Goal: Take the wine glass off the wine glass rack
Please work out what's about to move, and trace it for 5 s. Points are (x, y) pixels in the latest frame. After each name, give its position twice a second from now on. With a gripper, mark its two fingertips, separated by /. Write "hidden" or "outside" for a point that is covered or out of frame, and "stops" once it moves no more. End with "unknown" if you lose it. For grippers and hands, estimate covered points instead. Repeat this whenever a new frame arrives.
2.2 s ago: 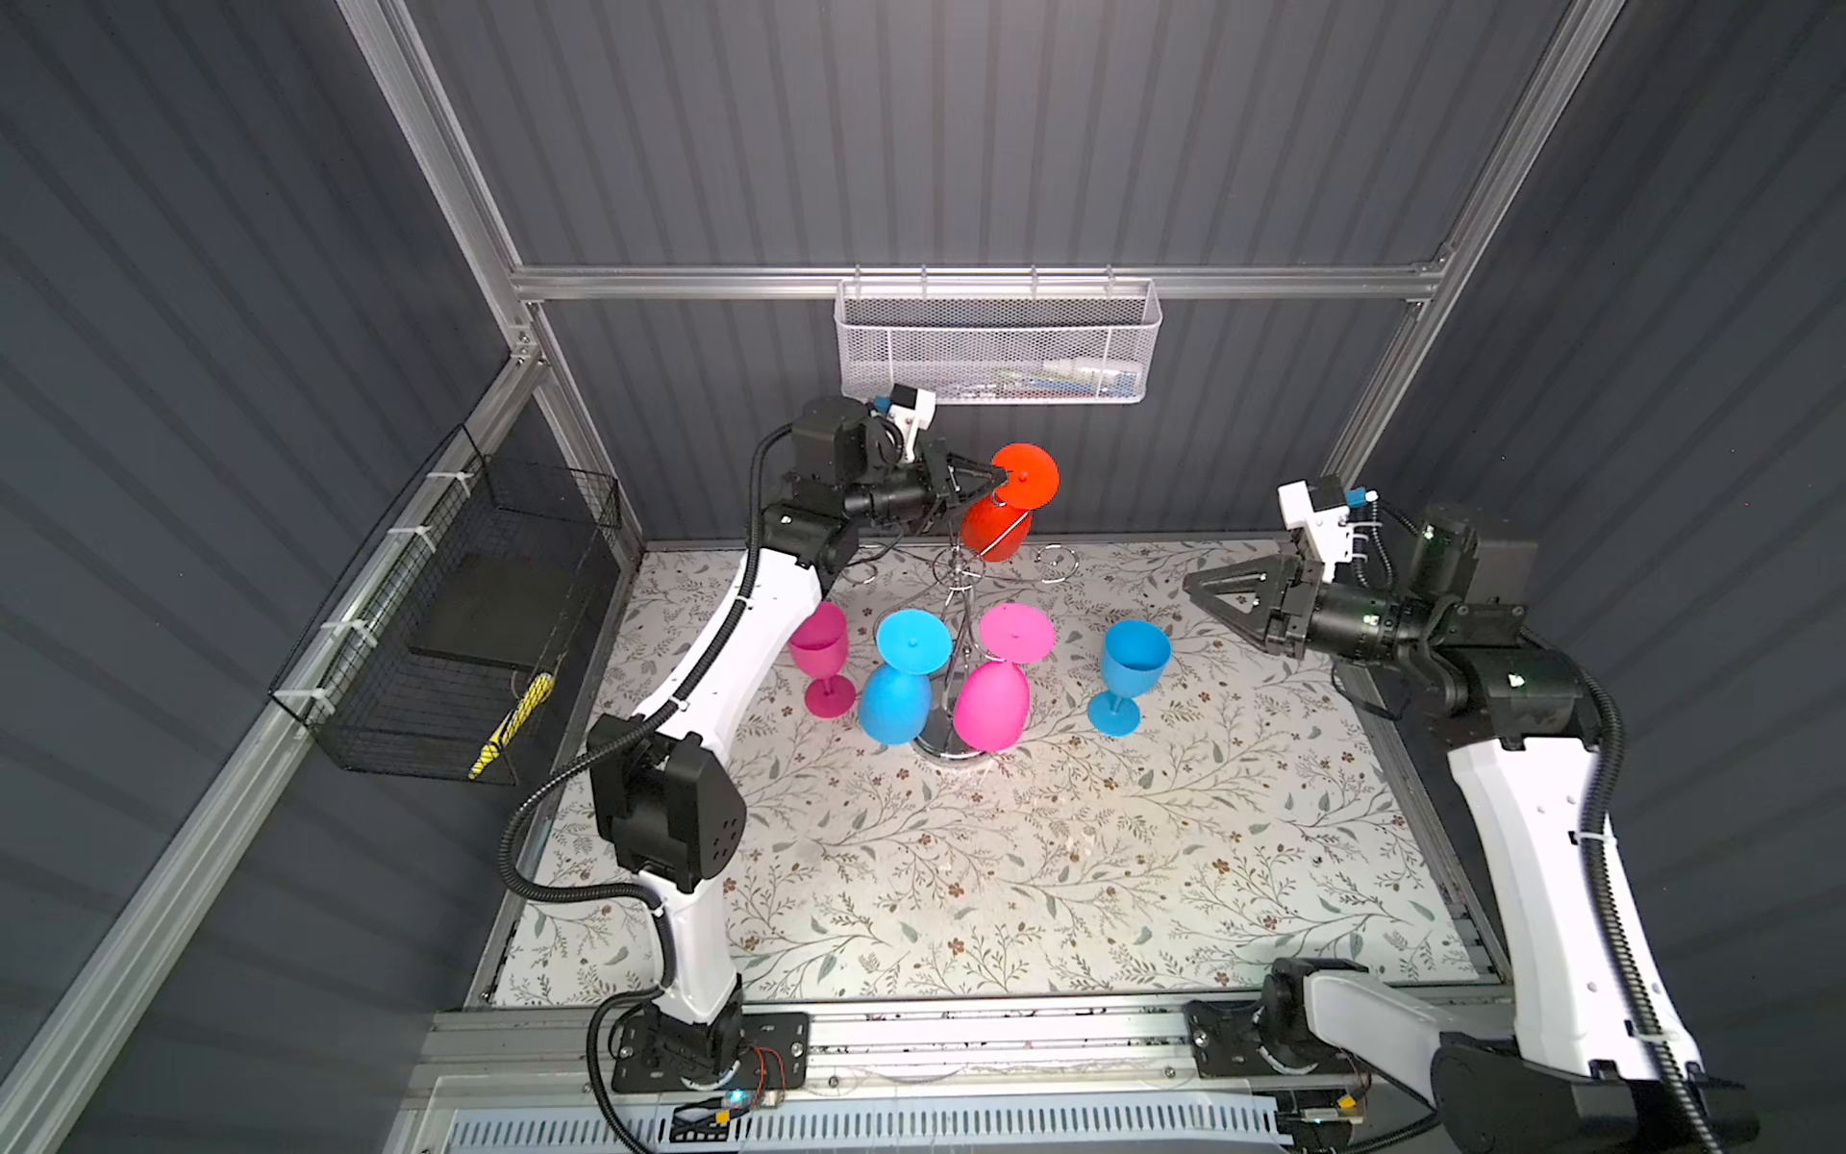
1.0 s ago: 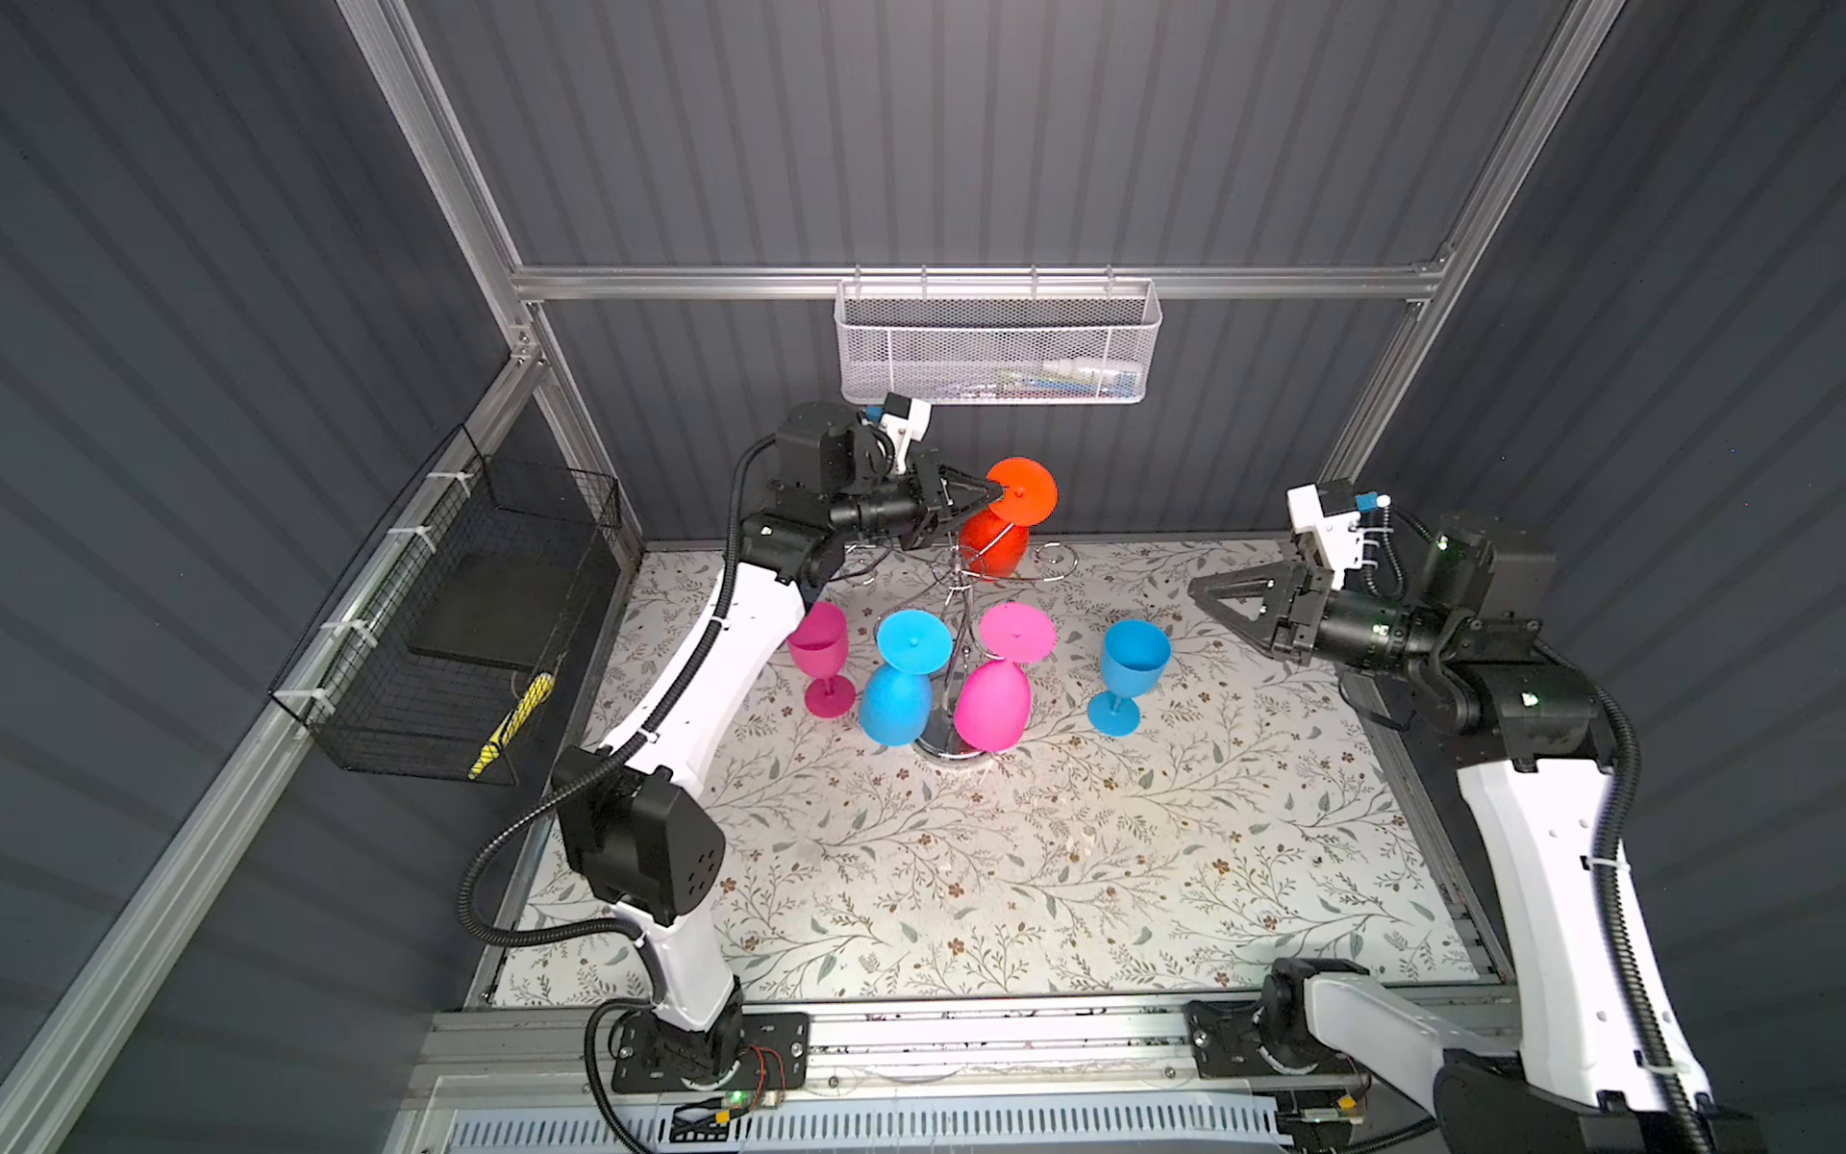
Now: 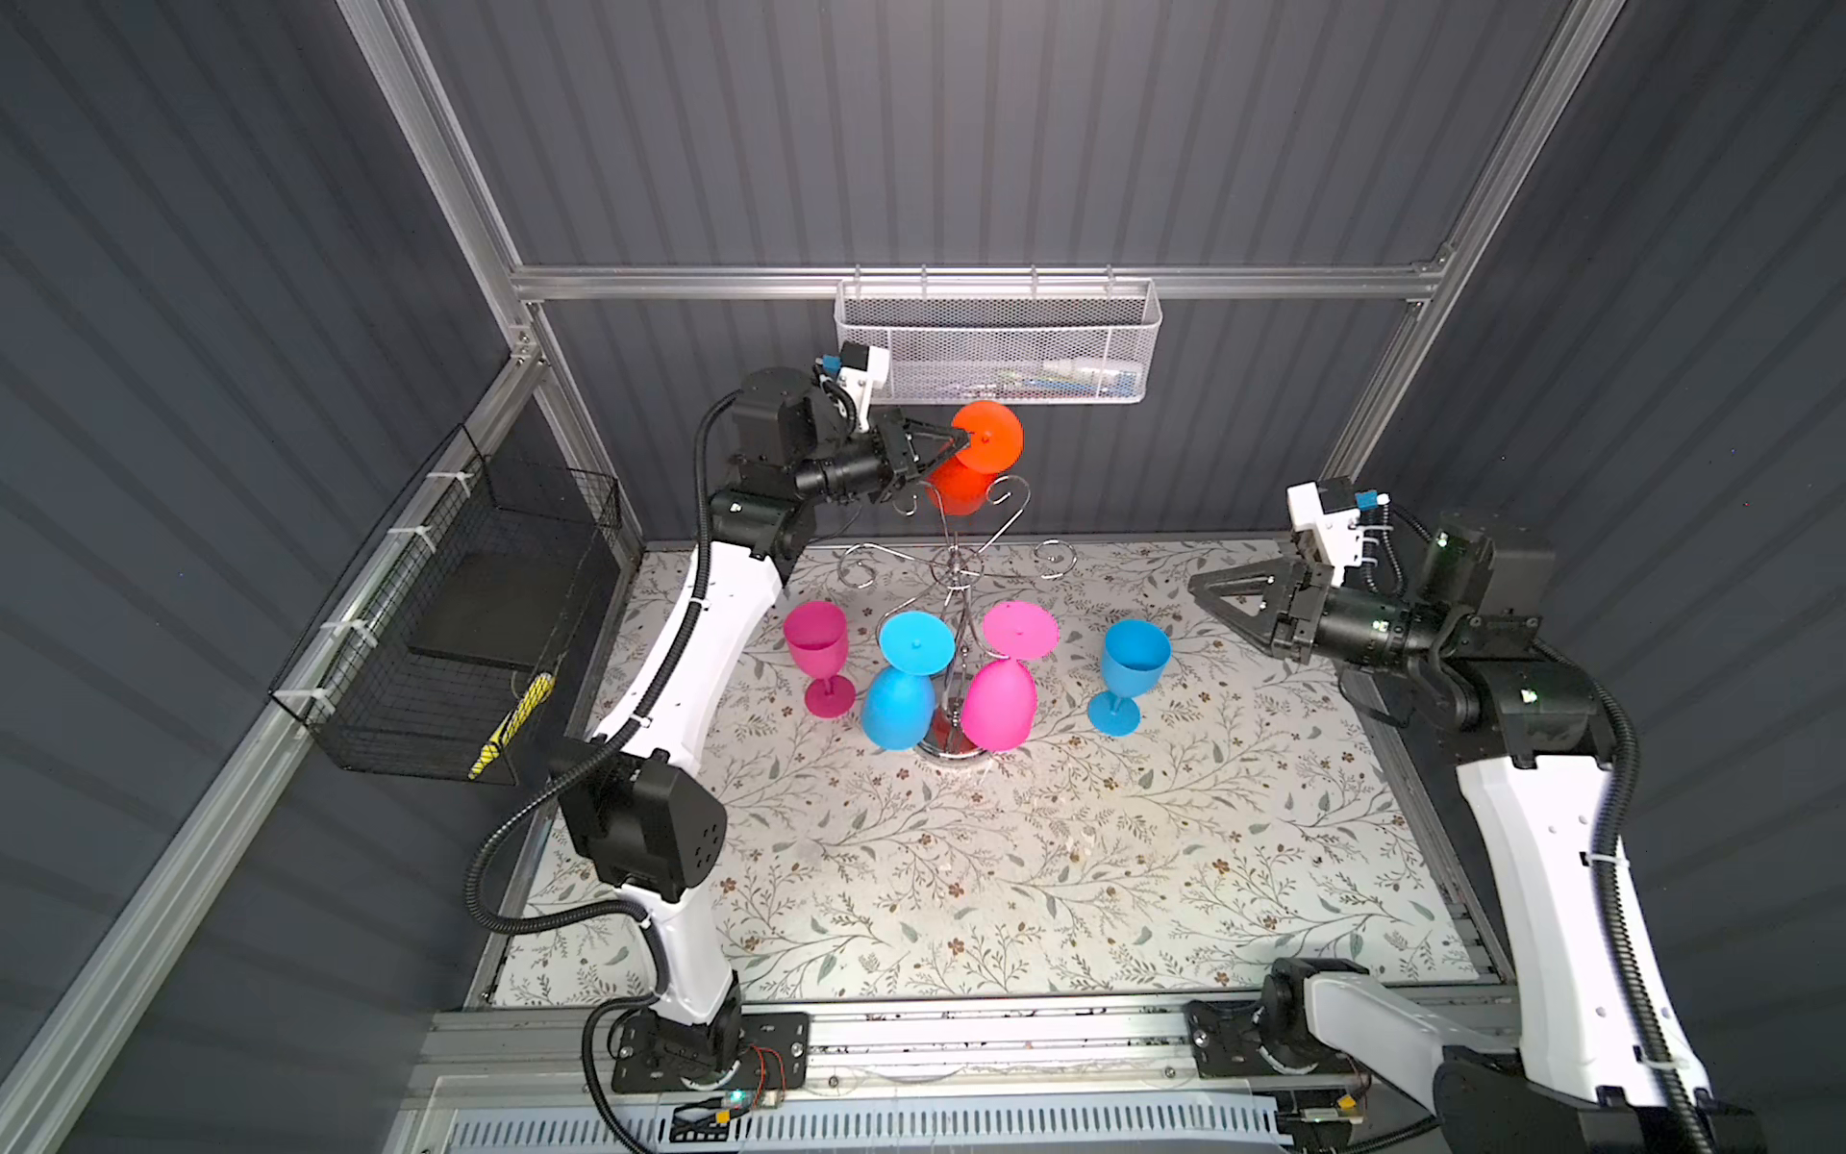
red-orange wine glass: (975, 459) (1002, 429) (1055, 441) (1085, 508) (1118, 532) (1134, 541) (1179, 548) (1151, 620) (1110, 673) (1095, 680) (1087, 692)
robot's left gripper: (963, 436)/(964, 435) (990, 431)/(991, 431) (1035, 462)/(1035, 463) (1090, 595)/(1091, 597) (1119, 640)/(1120, 642) (1126, 644)/(1129, 655) (1069, 596)/(1131, 683) (1008, 582)/(1078, 601) (1021, 610)/(1069, 606) (1036, 655)/(1058, 653) (1032, 678)/(1040, 678)
robot's right gripper: (1188, 588)/(1193, 595) (1186, 534)/(1186, 544) (1167, 508)/(1163, 517) (1153, 546)/(1149, 554) (1124, 600)/(1124, 608) (1121, 613)/(1121, 614) (1152, 614)/(1155, 613) (1148, 680)/(1153, 674) (1131, 715)/(1135, 707) stops

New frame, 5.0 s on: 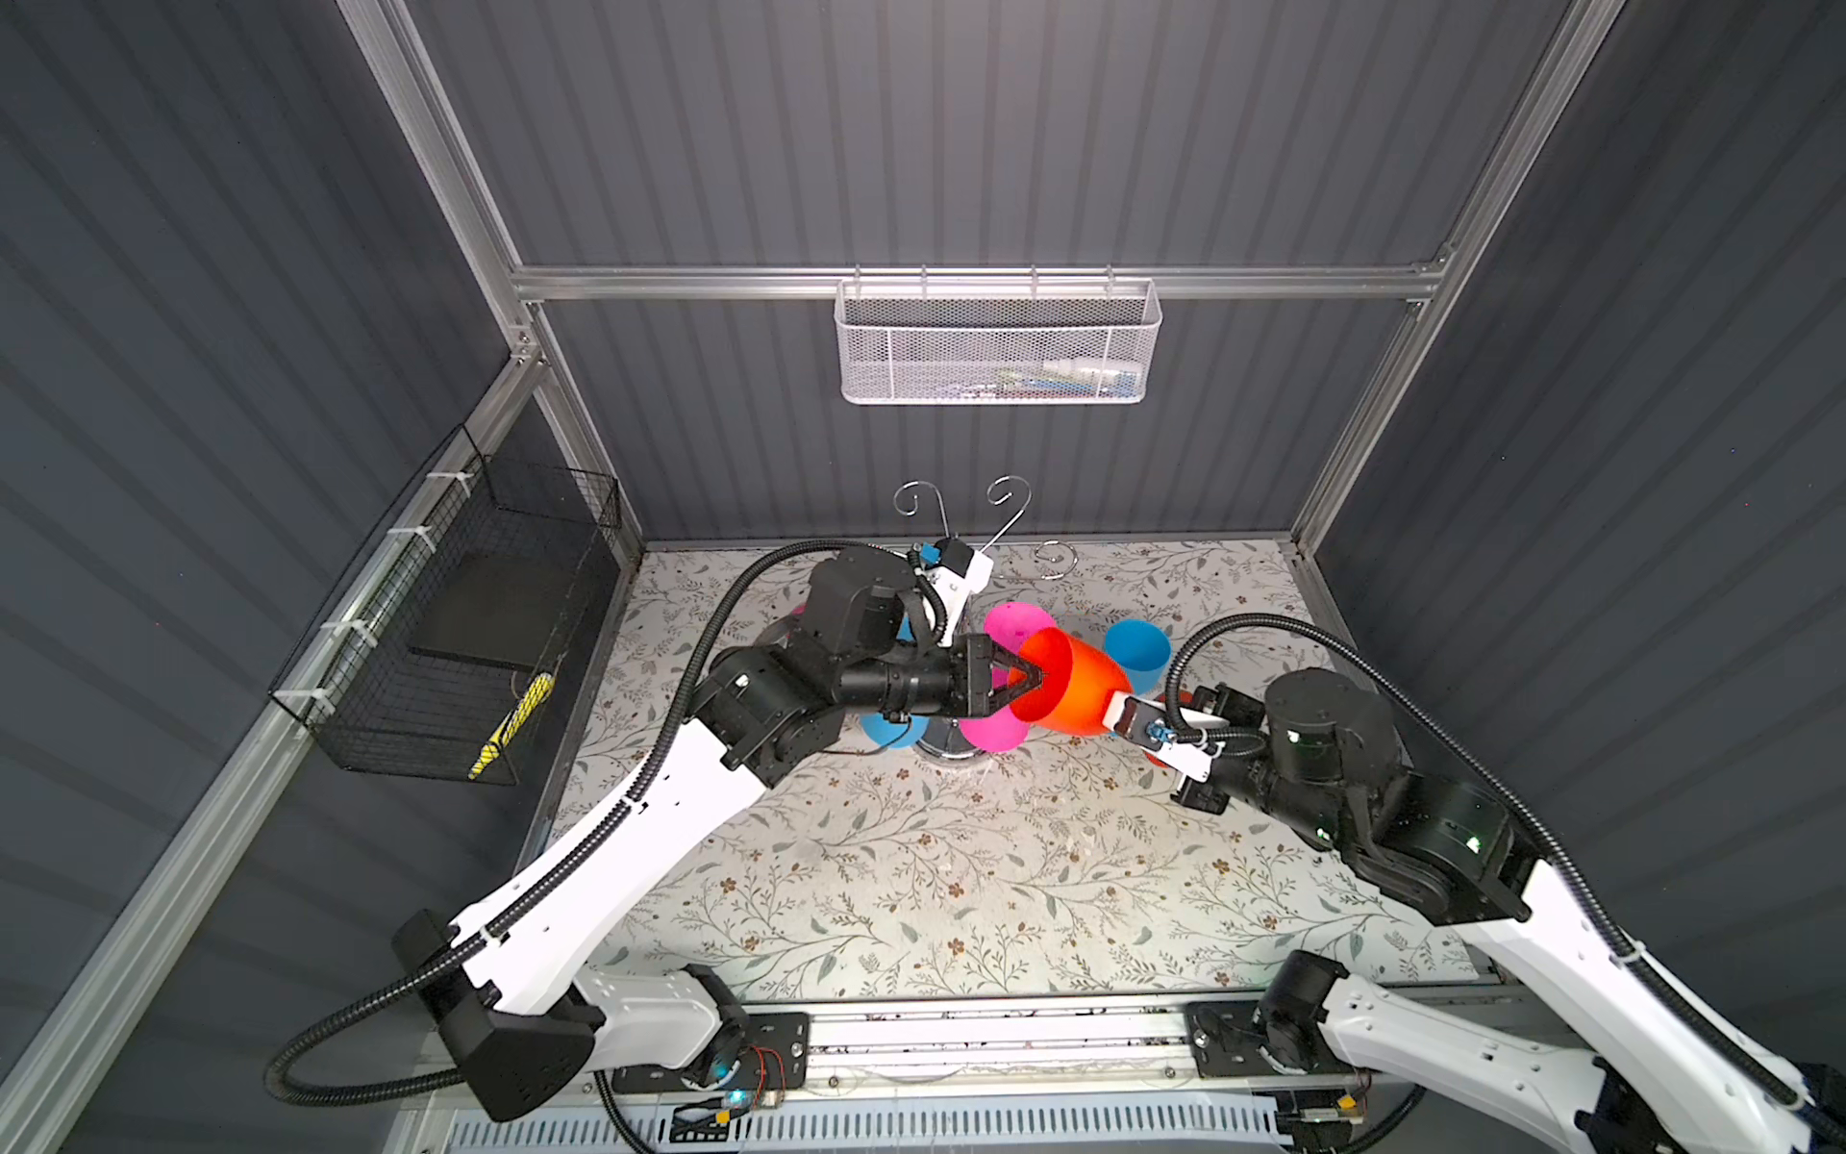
red-orange wine glass: (1087, 692) (1089, 684) (1037, 625) (870, 528) (737, 603) (768, 717) (797, 753) (819, 776) stops
robot's left gripper: (1032, 678)/(1040, 678) (1034, 680)/(1035, 680) (1012, 614)/(1013, 614) (772, 533)/(774, 533) (684, 618)/(685, 618) (738, 728)/(739, 728) (769, 755)/(769, 755) (779, 753)/(780, 753) (785, 751)/(792, 751) (755, 727)/(821, 729) (709, 689)/(791, 683)
robot's right gripper: (1125, 710)/(1129, 702) (1115, 730)/(1140, 674) (1153, 707)/(1232, 627) (1176, 677)/(1268, 622) (1163, 664)/(1254, 618) (1163, 665)/(1253, 621) (1165, 671)/(1254, 628) (1168, 679)/(1255, 636) (1169, 680)/(1257, 637) (1166, 661)/(1253, 631) (1132, 639)/(1182, 634)

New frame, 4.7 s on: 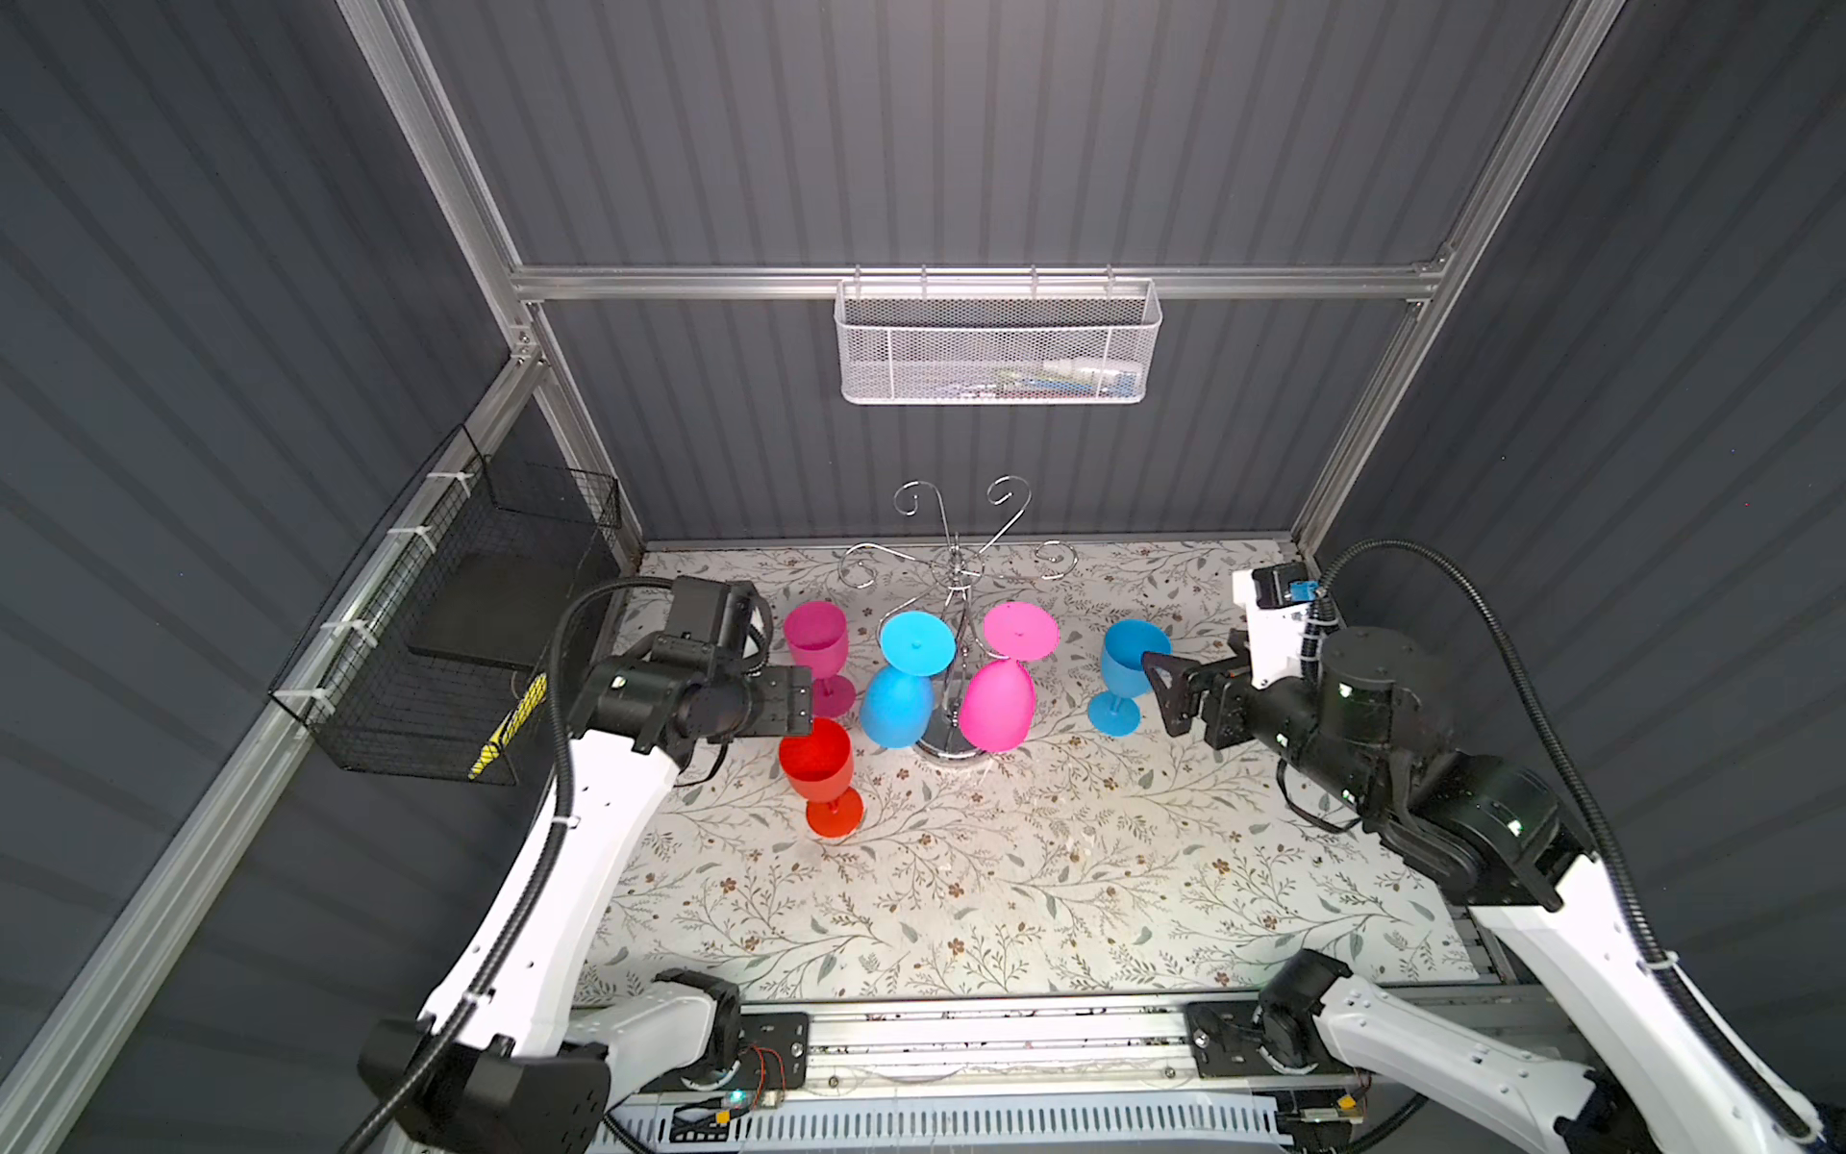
bright pink wine glass: (1001, 681) (1001, 681) (1001, 681) (1001, 681) (1001, 681) (1004, 674) (1011, 659) (1007, 657) (994, 660) (1002, 650) (1032, 639)
robot's left gripper: (731, 703)/(806, 701) (711, 684)/(794, 677) (712, 671)/(795, 663) (714, 676)/(797, 666) (711, 677)/(794, 667) stops
robot's right gripper: (1142, 653)/(1220, 633) (1104, 637)/(1129, 642) (1072, 641)/(1076, 651) (1061, 632)/(1064, 645) (1048, 632)/(1051, 642) (1045, 632)/(1046, 636) (1043, 635)/(1043, 636) (1046, 626)/(1046, 627) (1029, 638)/(1029, 639) (1020, 615)/(1020, 616) (1024, 595)/(1024, 595)

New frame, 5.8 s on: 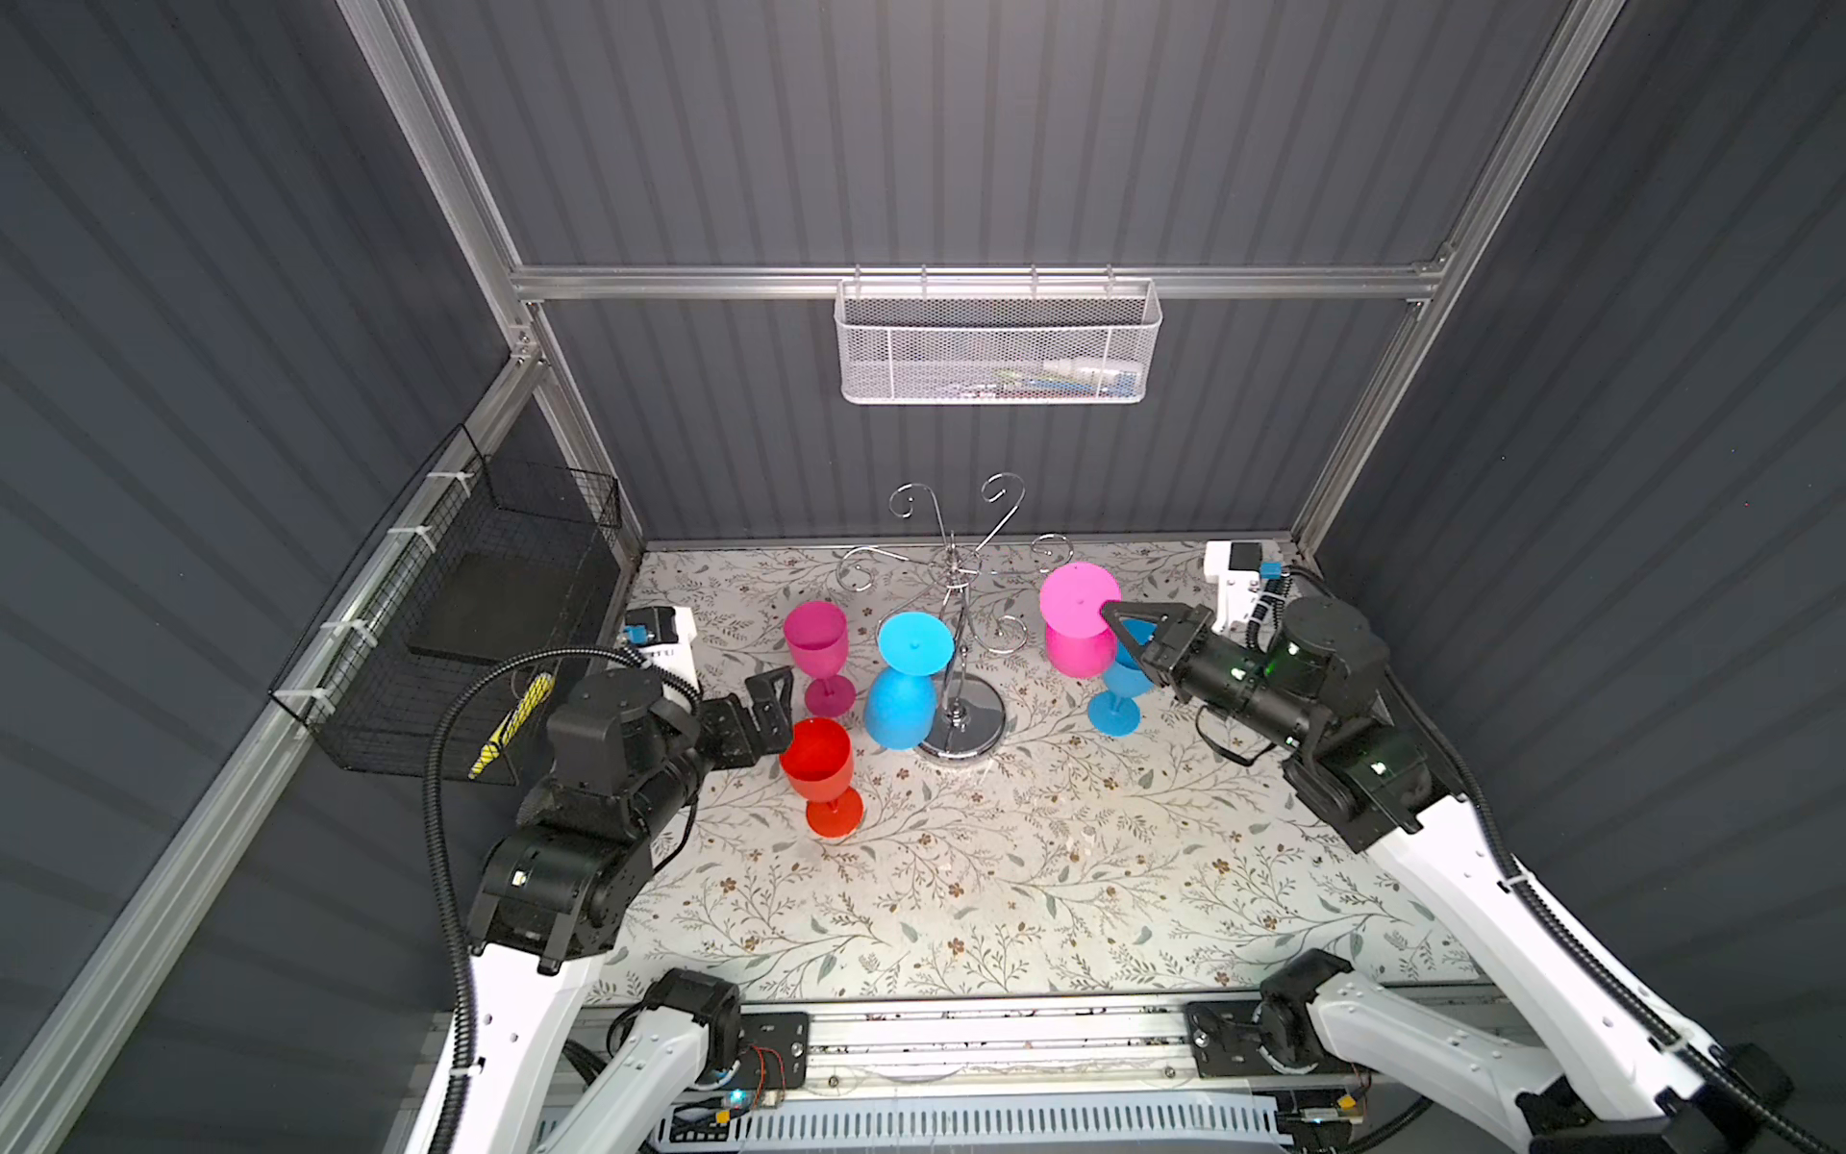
bright pink wine glass: (1082, 620) (1152, 596) (1160, 584) (1127, 581) (1094, 578) (1080, 583) (1073, 581) (1051, 564) (1003, 532) (993, 539) (1010, 573)
robot's left gripper: (706, 685)/(790, 673) (779, 635)/(843, 617) (894, 592)/(927, 571) (1039, 632)/(1065, 628) (1055, 630)/(1072, 633) (1092, 658)/(1102, 660) (1093, 660)/(1097, 660) (1074, 639)/(1079, 640) (970, 579)/(978, 584) (937, 591)/(943, 599) (946, 620)/(950, 629)
robot's right gripper: (1105, 606)/(1105, 606) (1172, 620)/(1172, 620) (1161, 667)/(1162, 665) (1120, 701)/(1120, 699) (1115, 698)/(1115, 696) (1102, 706)/(1103, 704) (1093, 704)/(1094, 703) (1094, 735)/(1148, 629) (1144, 574)/(1218, 537) (1103, 566)/(1119, 592) (1098, 577)/(1100, 611)

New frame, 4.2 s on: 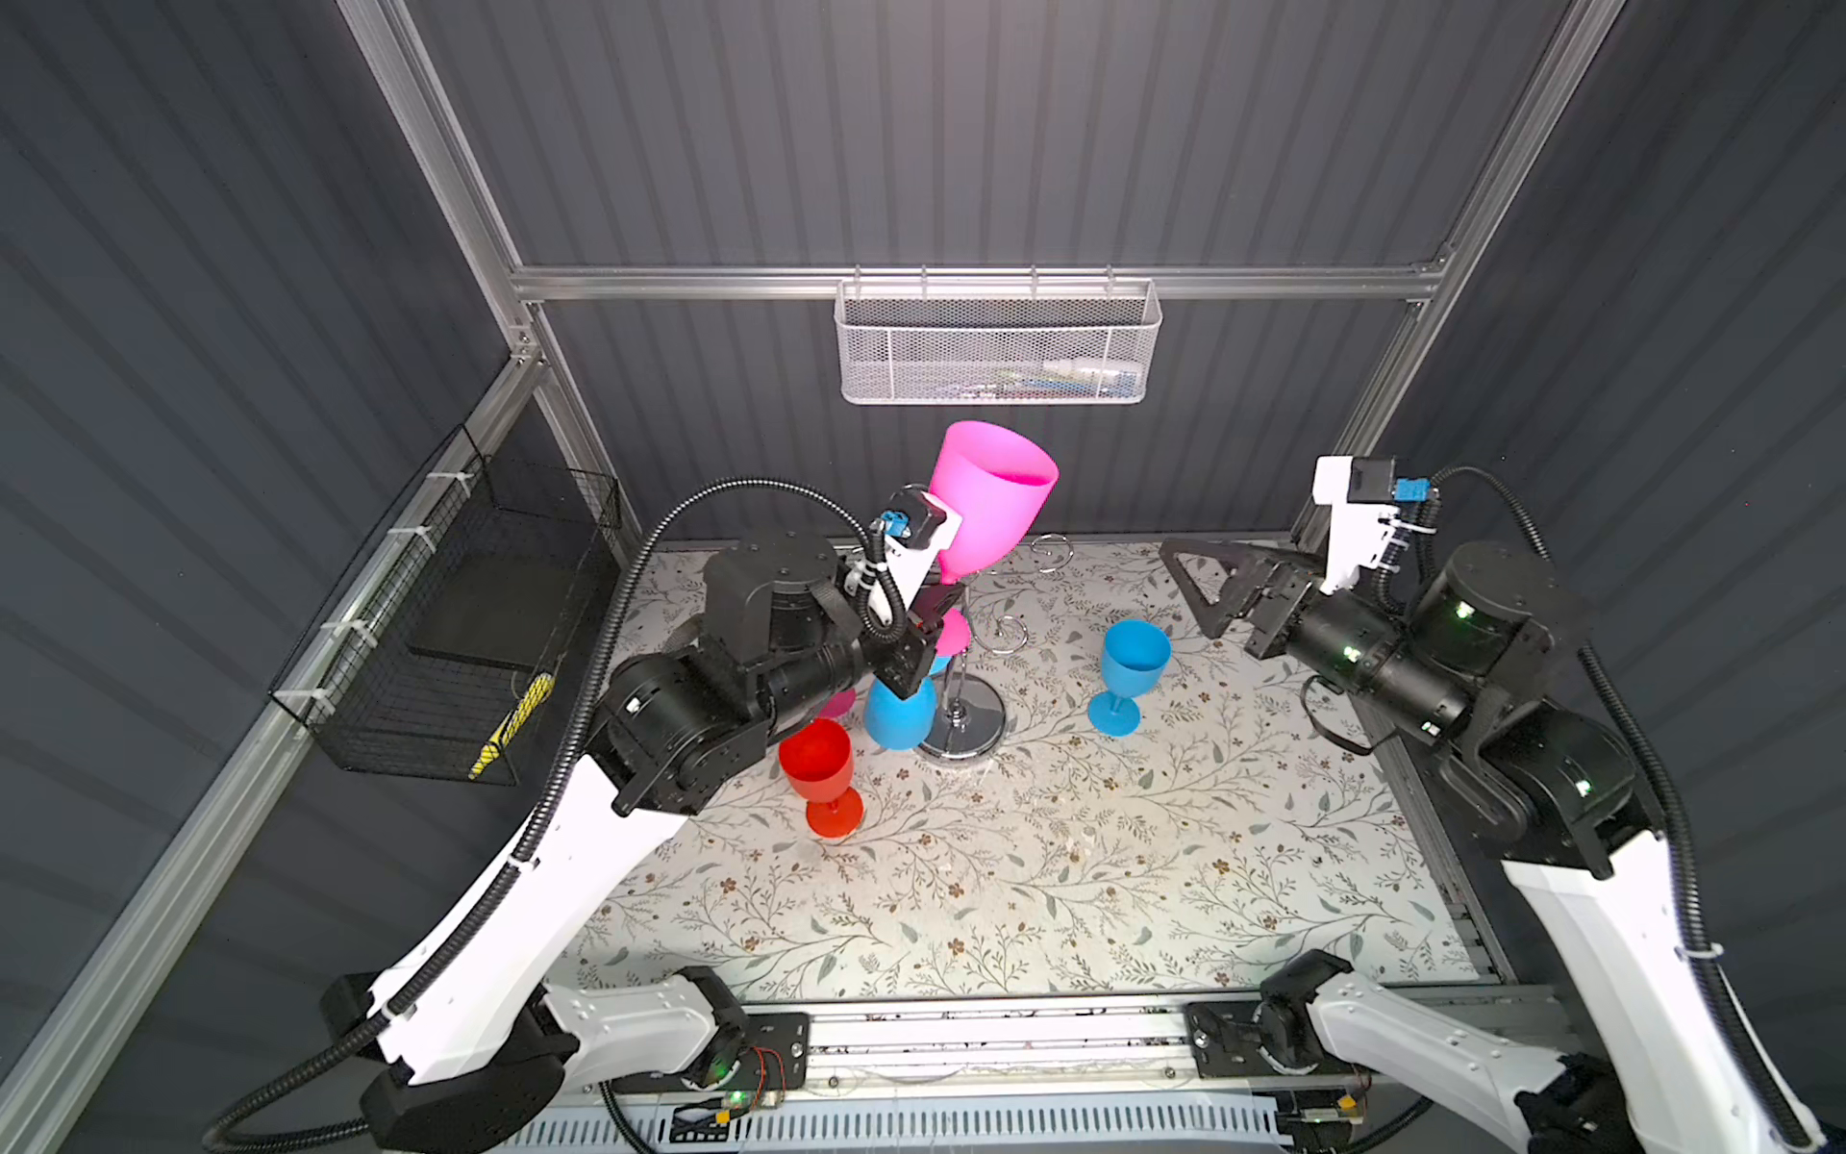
bright pink wine glass: (984, 519) (1000, 553) (1016, 587) (1033, 620) (1029, 616) (1025, 613) (1051, 592) (1095, 559) (1171, 572) (1215, 645) (1180, 730)
robot's left gripper: (953, 584)/(960, 590) (935, 599)/(940, 607) (953, 625)/(955, 633) (963, 611)/(965, 619) (963, 606)/(965, 615) (964, 565)/(980, 647) (918, 547)/(958, 639) (863, 556)/(926, 643) (820, 564)/(895, 646) (793, 575)/(877, 651) (793, 579)/(879, 652)
robot's right gripper: (1160, 551)/(1208, 547) (1095, 570)/(1100, 602) (1096, 583)/(1098, 613) (1096, 604)/(1097, 614) (1092, 621)/(1092, 621) (1088, 621)/(1088, 622) (1097, 606)/(1097, 607) (1147, 566)/(1147, 566) (1241, 577)/(1242, 577) (1299, 637)/(1300, 637) (1226, 710)/(1227, 710)

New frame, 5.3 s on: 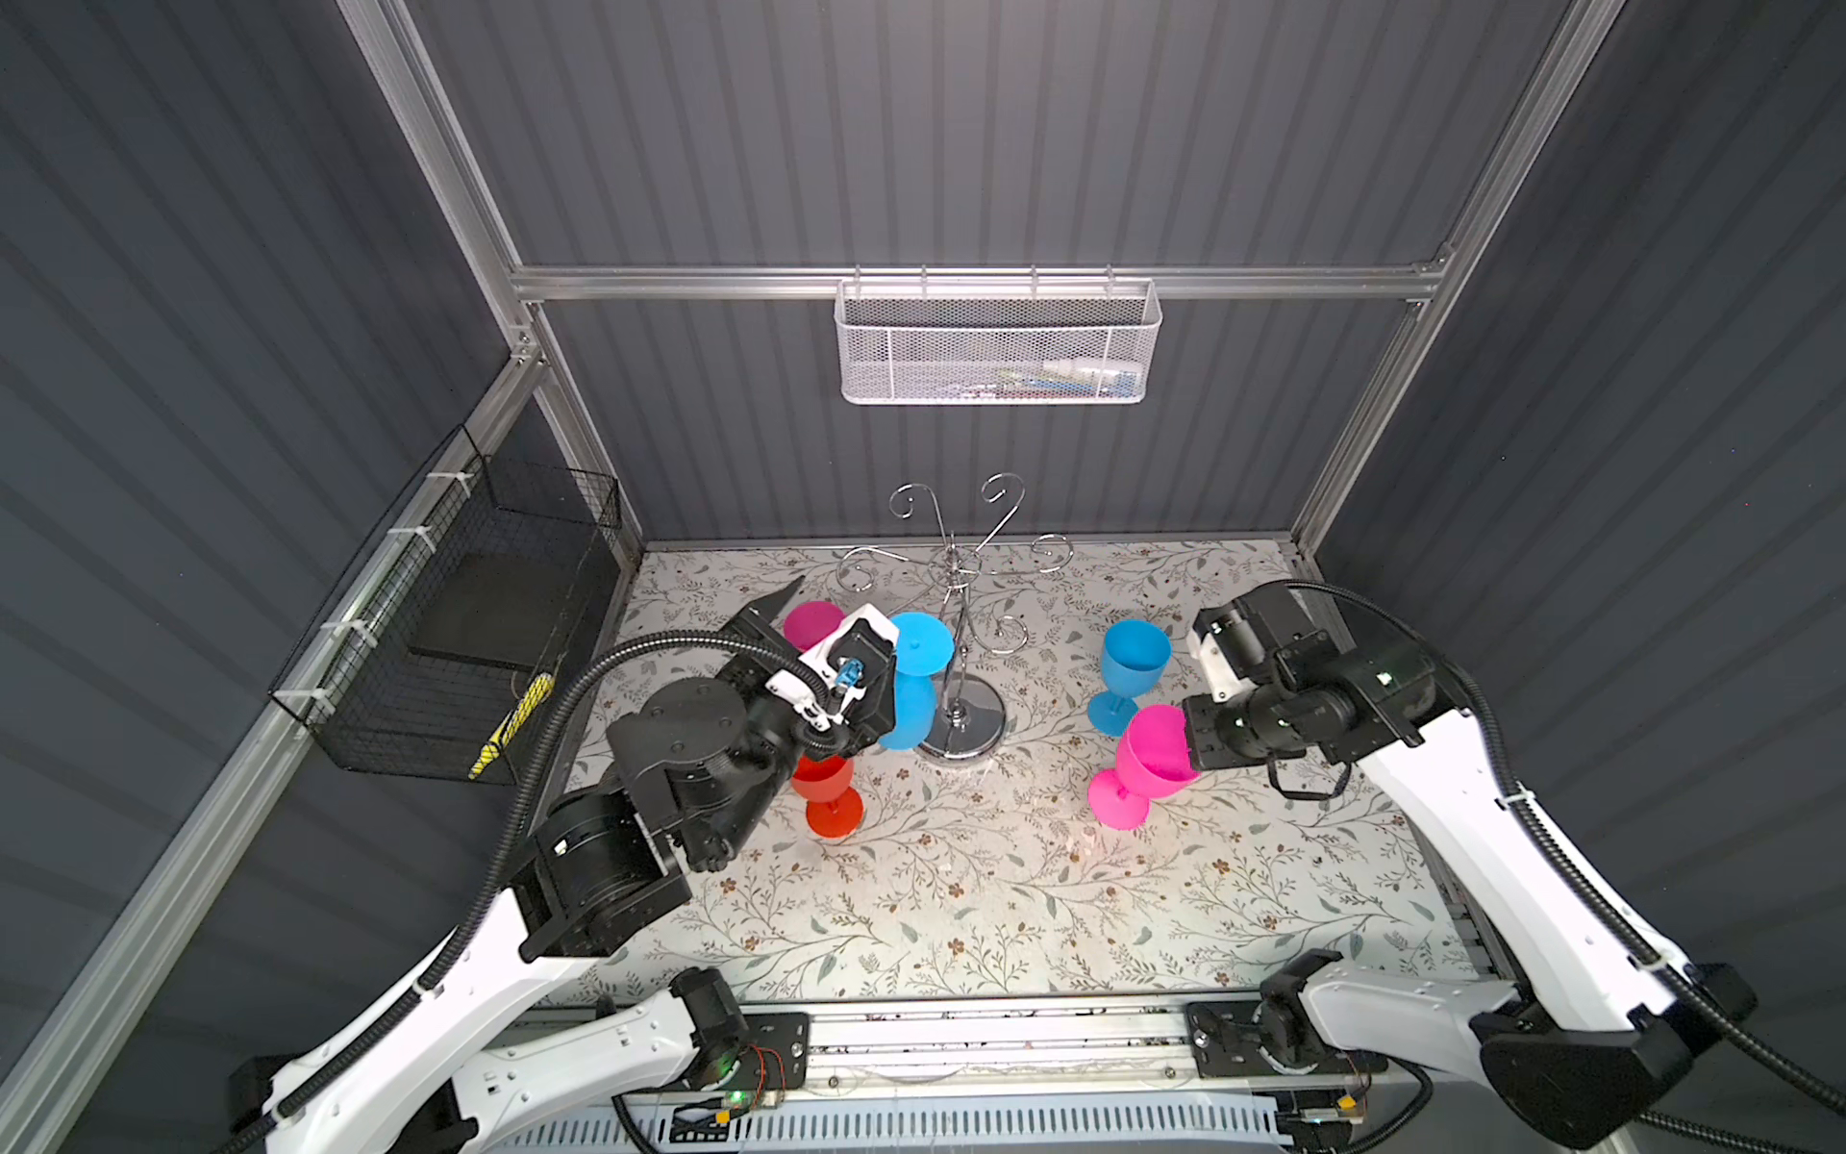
robot's left gripper: (807, 583)/(890, 657) (810, 585)/(893, 658) (812, 590)/(896, 662) (809, 594)/(893, 665) (808, 605)/(894, 673) (801, 618)/(894, 674) (786, 653)/(876, 653) (879, 716)/(914, 685) (919, 696)/(936, 671) (910, 698)/(920, 677) (911, 685)/(921, 667)
robot's right gripper: (1185, 734)/(1186, 734) (1157, 749)/(1158, 748) (1153, 752)/(1154, 752) (1151, 756)/(1153, 756) (1148, 757)/(1155, 756) (1138, 756)/(1170, 752) (1147, 712)/(1191, 712) (1127, 704)/(1169, 705) stops

